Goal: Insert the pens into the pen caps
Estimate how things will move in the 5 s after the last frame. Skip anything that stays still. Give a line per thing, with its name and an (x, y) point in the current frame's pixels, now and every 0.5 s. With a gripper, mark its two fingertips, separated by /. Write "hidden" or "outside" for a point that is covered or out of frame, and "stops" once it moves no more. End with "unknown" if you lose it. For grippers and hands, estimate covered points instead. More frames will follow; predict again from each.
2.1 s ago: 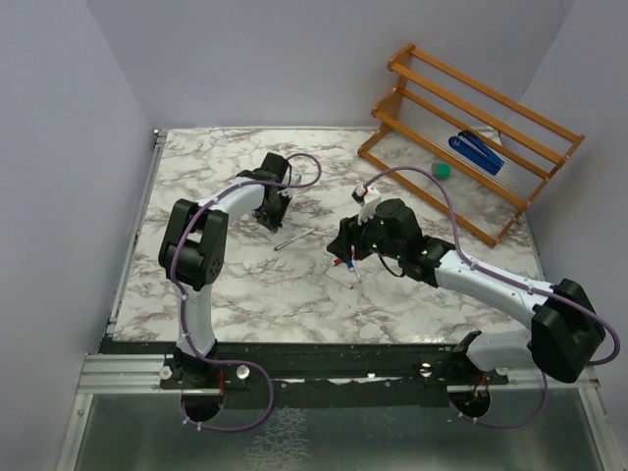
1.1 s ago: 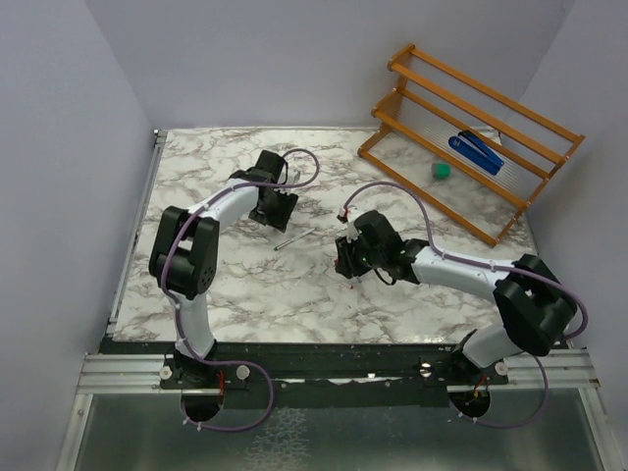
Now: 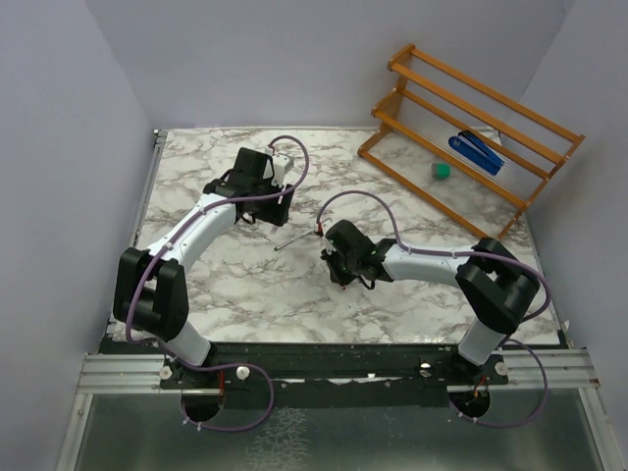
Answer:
white pen with red ends: (336, 278) (325, 263) (307, 224) (307, 207) (304, 201) (302, 203) (300, 206) (296, 206) (291, 207) (283, 209) (280, 212)
robot's left gripper: (267, 211)/(287, 219) (268, 215)/(290, 224) (291, 213)/(306, 226) (303, 224)/(311, 242) (301, 218)/(311, 234) (304, 208)/(312, 219) (311, 215)/(312, 216) (310, 217)/(310, 217) (301, 218)/(302, 219) (286, 218)/(286, 218) (287, 219)/(288, 220)
robot's right gripper: (333, 278)/(335, 277) (323, 264)/(325, 263) (306, 223)/(308, 222) (308, 204)/(310, 203) (304, 203)/(305, 202) (299, 207)/(301, 206) (299, 206)/(301, 205) (298, 210)/(304, 206) (324, 198)/(335, 195) (336, 197)/(370, 181) (355, 214)/(378, 187)

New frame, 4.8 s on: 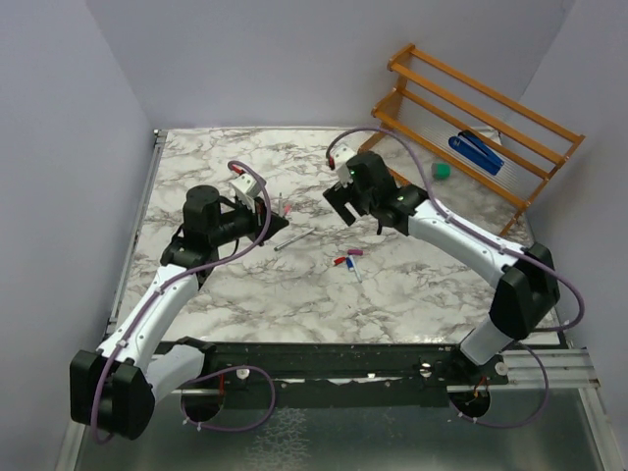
white pen with red ends: (280, 210) (281, 215) (281, 220) (282, 222) (282, 222) (282, 221) (282, 221) (282, 221) (281, 220) (284, 223) (291, 223)
red pen cap: (339, 261) (339, 261) (339, 261) (339, 261) hidden hidden hidden hidden hidden (314, 197) (305, 194)
robot's left gripper: (287, 219)/(288, 220) (289, 223)/(289, 224) (289, 229)/(290, 229) (290, 231)/(291, 232) (289, 231)/(290, 231) (289, 230)/(289, 231) (288, 230)/(289, 231) (288, 230)/(288, 230) (287, 229)/(287, 230) (288, 229)/(288, 230) (298, 237)/(299, 238)
robot's right gripper: (346, 207)/(374, 183) (351, 211)/(370, 183) (338, 248)/(346, 228) (335, 270)/(341, 249) (333, 263)/(339, 243) (335, 266)/(341, 246) (334, 264)/(339, 249) (332, 256)/(332, 255) (325, 245)/(326, 243) (322, 203)/(323, 202) (307, 182)/(307, 181)

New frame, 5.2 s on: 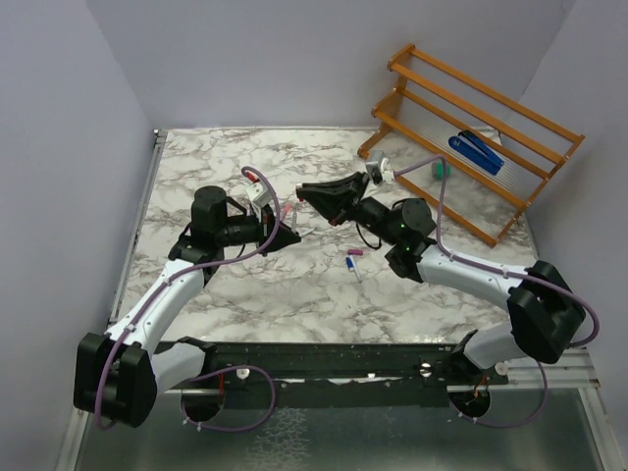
white pen with red ends: (294, 223) (297, 225) (297, 225) (297, 225) (297, 226) (296, 226) (295, 225) (293, 223) (290, 218) (286, 211) (281, 199)
red pen cap: (299, 192) (295, 198) (294, 201) (295, 202) (296, 205) (295, 206) (294, 207) (293, 206) (293, 203) (290, 196) (284, 184)
robot's left gripper: (301, 236)/(301, 236) (305, 237)/(305, 237) (305, 237)/(305, 237) (305, 238)/(305, 239) (304, 240)/(305, 240) (304, 240)/(304, 240) (302, 238)/(302, 238) (300, 234)/(300, 235) (294, 225)/(295, 225) (291, 216)/(291, 217) (285, 210)/(285, 210)
robot's right gripper: (300, 187)/(300, 186) (294, 192)/(295, 191) (292, 194)/(293, 193) (295, 198)/(296, 196) (297, 198)/(297, 197) (295, 199)/(295, 198) (294, 201)/(295, 199) (293, 202)/(294, 201) (295, 201)/(295, 200) (291, 194)/(291, 193) (284, 187)/(285, 187)

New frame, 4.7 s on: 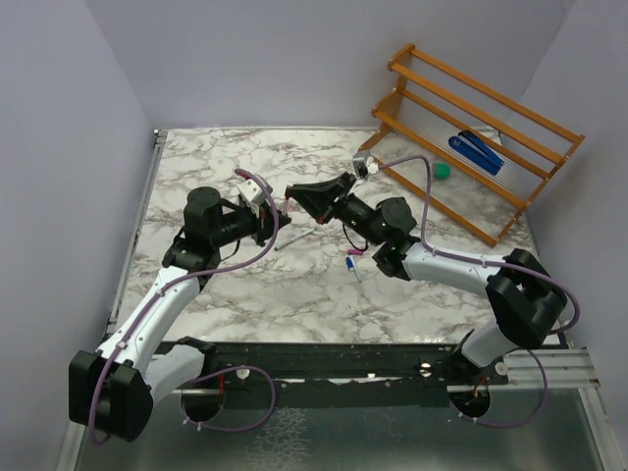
white pen with red ends: (285, 207) (278, 193) (278, 166) (290, 167) (306, 200) (306, 208) (306, 210) (306, 206) (303, 202) (299, 199) hidden
red pen cap: (289, 192) (280, 178) (279, 151) (290, 152) (309, 186) (311, 194) (311, 195) (310, 192) (307, 189) (304, 185) hidden
robot's left gripper: (289, 214)/(289, 214) (282, 207)/(283, 207) (274, 140)/(275, 141) (302, 181)/(303, 182) (310, 218)/(310, 218) (311, 224)/(311, 224) (311, 224)/(312, 225) (310, 220)/(310, 220) (308, 214)/(309, 215) (305, 212)/(306, 213) (288, 238)/(289, 238)
robot's right gripper: (288, 191)/(289, 191) (284, 185)/(284, 185) (291, 259)/(292, 259) (320, 215)/(339, 205) (318, 199)/(326, 179) (308, 198)/(314, 179) (307, 190)/(309, 181) (307, 187)/(308, 186) (304, 186)/(304, 184) (293, 205)/(298, 190) (339, 187)/(361, 163)

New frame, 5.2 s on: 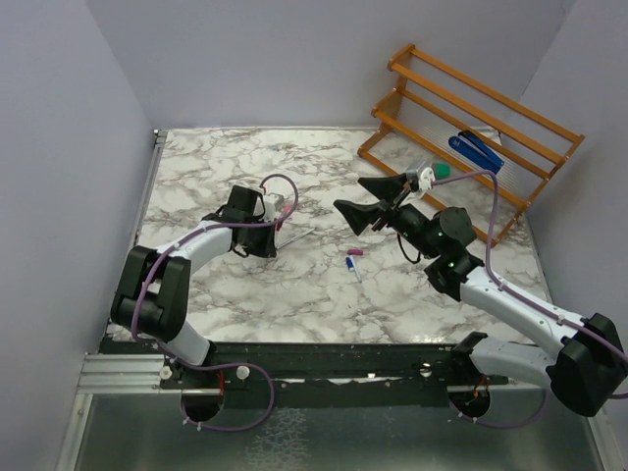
light grey pen: (294, 239) (294, 239) (294, 239) (294, 239) (294, 239) (294, 239) (299, 230) (305, 217) (309, 210) (313, 212) (316, 213)
robot's left gripper: (274, 253)/(275, 253) (256, 252)/(263, 254) (262, 241)/(272, 245) (278, 236)/(287, 242) (286, 242)/(294, 248) (282, 243)/(289, 248) (284, 248)/(285, 248) (290, 237)/(290, 237) (303, 226)/(304, 226) (307, 228)/(307, 228) (308, 229)/(308, 229)
robot's right gripper: (336, 199)/(359, 178) (336, 203)/(359, 182) (335, 205)/(358, 184) (332, 209)/(354, 187) (332, 211)/(354, 190) (332, 211)/(354, 190) (332, 212)/(354, 190) (341, 201)/(357, 190) (332, 205)/(338, 205) (320, 202)/(325, 201) (315, 204)/(315, 203)

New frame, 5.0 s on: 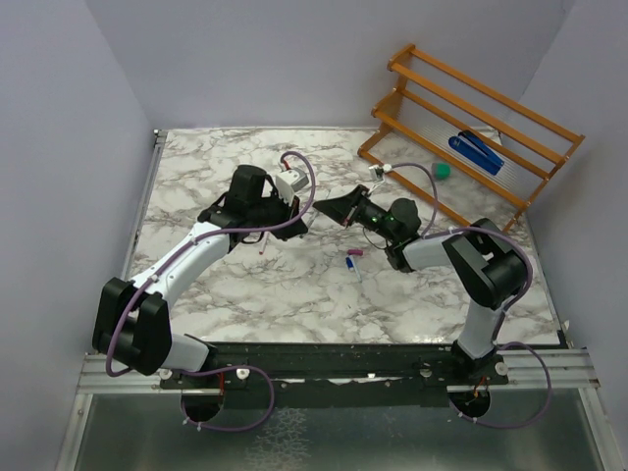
light grey pen: (316, 213) (313, 214) (309, 212) (299, 211) (291, 203) stops
robot's left gripper: (308, 229)/(308, 229) (308, 233)/(312, 236) (308, 232)/(309, 232) (298, 229)/(299, 230) (289, 226)/(290, 226) stops
robot's right gripper: (315, 203)/(315, 203) (311, 204)/(311, 204) (305, 207)/(307, 206) (318, 195)/(334, 191) (353, 208)/(366, 221) (339, 219)/(362, 220) (369, 249)/(379, 239) (354, 249)/(362, 240) (356, 254)/(362, 248) (353, 253)/(358, 248) (345, 250)/(350, 244)

